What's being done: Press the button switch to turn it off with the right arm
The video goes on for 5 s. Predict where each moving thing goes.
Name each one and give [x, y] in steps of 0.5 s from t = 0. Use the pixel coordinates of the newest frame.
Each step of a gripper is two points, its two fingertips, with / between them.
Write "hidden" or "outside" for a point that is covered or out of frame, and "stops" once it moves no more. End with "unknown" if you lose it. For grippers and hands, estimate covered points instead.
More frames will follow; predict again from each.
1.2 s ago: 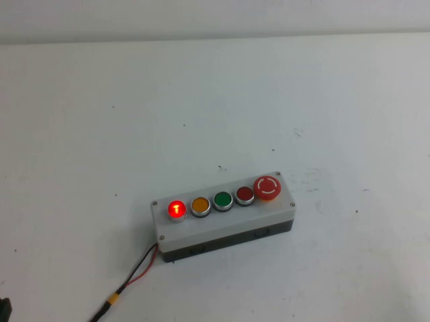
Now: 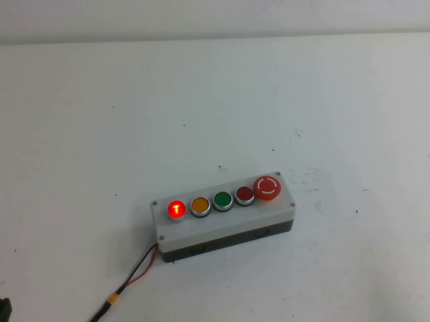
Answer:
robot's right gripper: outside outside outside [303, 196]/[303, 196] [186, 181]/[186, 181] [171, 192]/[171, 192] [163, 190]/[163, 190] [176, 200]/[176, 200] [173, 206]/[173, 206] [180, 190]/[180, 190] [258, 120]/[258, 120]

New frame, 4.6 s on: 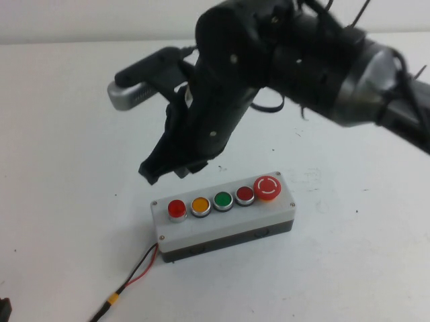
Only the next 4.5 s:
robot's right gripper: [179, 170]/[179, 170] [301, 145]/[301, 145] [407, 204]/[407, 204] outside outside outside outside outside stops

